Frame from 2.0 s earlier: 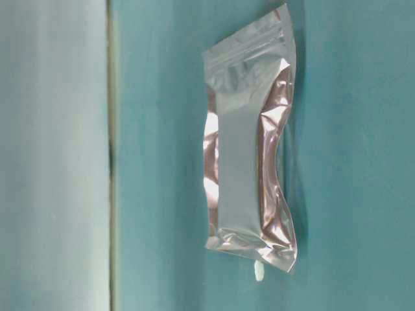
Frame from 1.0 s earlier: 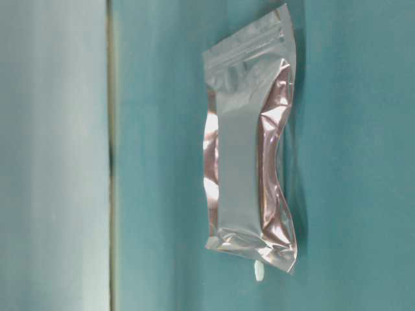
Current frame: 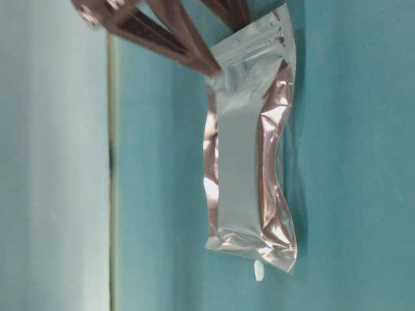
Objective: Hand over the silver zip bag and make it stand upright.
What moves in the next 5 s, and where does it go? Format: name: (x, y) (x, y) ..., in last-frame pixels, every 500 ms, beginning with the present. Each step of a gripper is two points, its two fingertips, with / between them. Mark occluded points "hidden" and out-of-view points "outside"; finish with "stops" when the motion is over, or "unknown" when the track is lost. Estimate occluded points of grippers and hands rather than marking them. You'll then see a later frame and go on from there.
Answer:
silver zip bag: (248, 145) (248, 145) (233, 138) (176, 103) (115, 79) (110, 89) (114, 114) (118, 139) (122, 145) stops
left gripper: (217, 73)/(248, 43) (229, 86)/(245, 57) (215, 78)/(219, 69) (115, 56)/(116, 52) (56, 65)/(55, 63) (40, 89)/(38, 88) (51, 116)/(49, 116) (62, 143)/(61, 143) (67, 150)/(66, 150) stops

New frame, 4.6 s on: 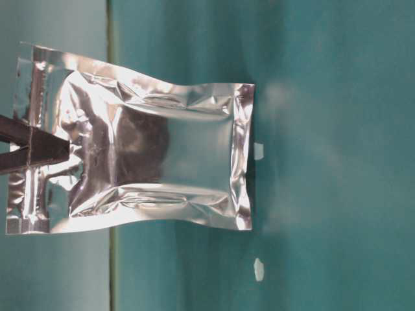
left gripper: (69, 151)/(68, 151) (70, 151)/(68, 151) (70, 151)/(69, 151) (71, 150)/(69, 150) (75, 147)/(73, 148) (76, 145)/(73, 148) (90, 142)/(69, 153) (99, 133)/(74, 146) (47, 128)/(26, 143) outside outside

